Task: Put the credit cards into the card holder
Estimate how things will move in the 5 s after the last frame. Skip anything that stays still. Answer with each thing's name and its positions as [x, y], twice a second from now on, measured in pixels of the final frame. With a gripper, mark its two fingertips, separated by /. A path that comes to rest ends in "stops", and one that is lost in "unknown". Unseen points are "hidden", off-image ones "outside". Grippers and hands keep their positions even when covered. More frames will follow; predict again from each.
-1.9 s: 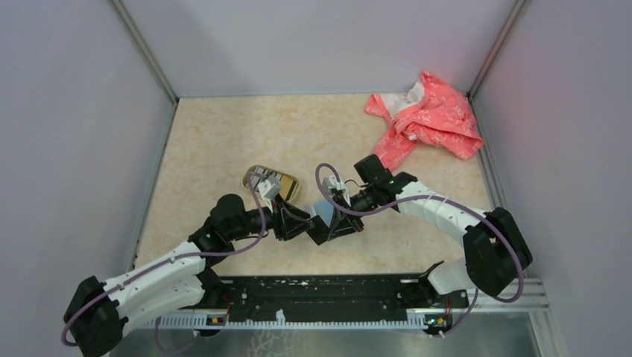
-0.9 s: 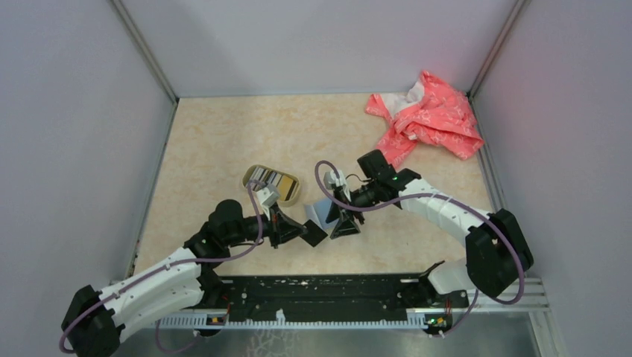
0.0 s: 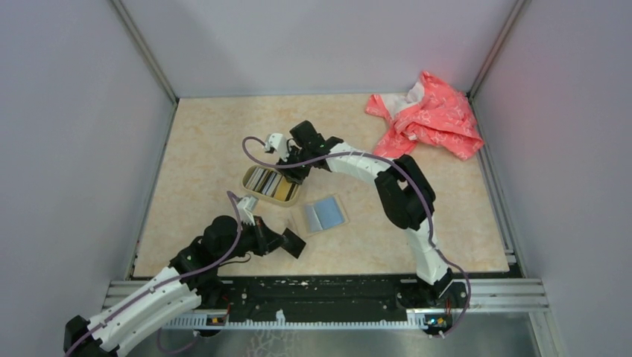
black credit card: [292, 244] [292, 245] [297, 242] [305, 234] [318, 209] [314, 218] stops
oval tan tray of cards: [272, 184] [272, 183] [288, 165] [308, 153] stops
robot's left gripper: [287, 239]/[287, 239] [287, 241]/[287, 241] [291, 238]/[291, 238] [299, 231]/[299, 231] [313, 203]/[313, 203] [311, 211]/[311, 211] [307, 217]/[307, 217] stops
robot's right gripper: [288, 181]/[292, 170] [291, 173]/[291, 173] [307, 159]/[307, 159] [329, 151]/[334, 146] [341, 168]/[346, 156] [342, 225]/[340, 209] stops

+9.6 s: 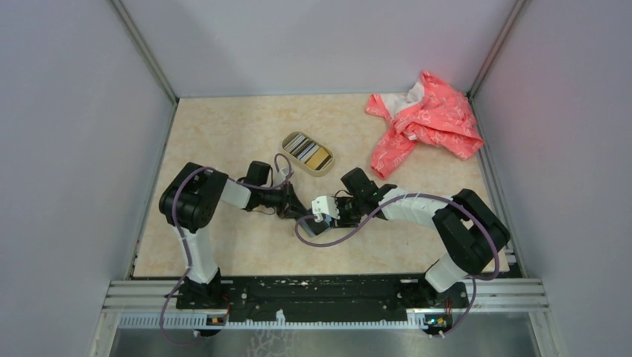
robot's left gripper: [311, 216]/[311, 216] [312, 215]/[312, 215] [313, 214]/[313, 214] [313, 214]/[313, 214] [313, 214]/[313, 214] [314, 214]/[314, 213] [314, 213]/[315, 212] [314, 213]/[315, 212] [314, 213]/[315, 212] [314, 213]/[315, 212] [312, 199]/[313, 197]
robot's right gripper: [338, 224]/[336, 213] [338, 224]/[336, 213] [337, 223]/[335, 210] [311, 225]/[311, 225] [306, 226]/[306, 225] [307, 221]/[307, 220] [310, 217]/[310, 217] [308, 225]/[308, 225] [315, 218]/[315, 218] [318, 214]/[318, 213] [324, 210]/[326, 202]

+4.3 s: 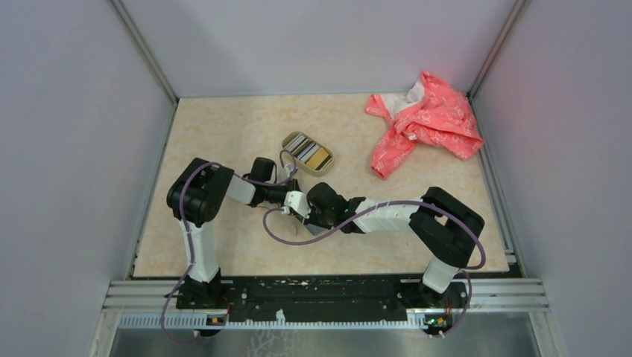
robot's left gripper: [314, 213]/[315, 212] [313, 208]/[315, 206] [297, 192]/[299, 193] [274, 207]/[284, 212] [290, 226]/[304, 225] [294, 228]/[306, 225] [298, 224]/[307, 223] [299, 222]/[306, 221] [296, 218]/[303, 218] [322, 210]/[322, 210] [320, 214]/[320, 214]
robot's right gripper: [317, 215]/[317, 215] [318, 216]/[318, 214] [329, 206]/[333, 196] [334, 212]/[338, 205] [336, 213]/[340, 206] [333, 215]/[336, 211] [329, 211]/[334, 208] [331, 202]/[340, 195] [336, 207]/[342, 202] stops

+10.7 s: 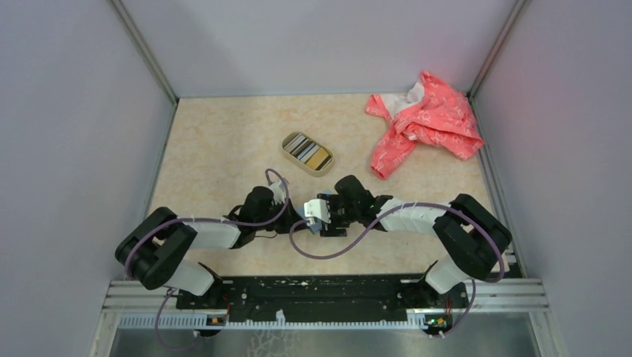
robot's left gripper: [308, 225]/[308, 225] [308, 225]/[308, 225] [308, 225]/[308, 225] [306, 219]/[308, 219] [301, 217]/[301, 217] [302, 216]/[302, 216] [299, 211]/[301, 211] [294, 214]/[298, 213] [290, 213]/[297, 212] [280, 215]/[290, 214] [284, 213]/[290, 212]
robot's right gripper: [325, 229]/[324, 208] [324, 223]/[325, 204] [324, 220]/[326, 203] [323, 213]/[327, 198] [324, 206]/[332, 193] [326, 205]/[335, 196] [321, 207]/[327, 201] [323, 205]/[331, 196] [325, 207]/[330, 202] [323, 211]/[328, 207] [323, 211]/[328, 207]

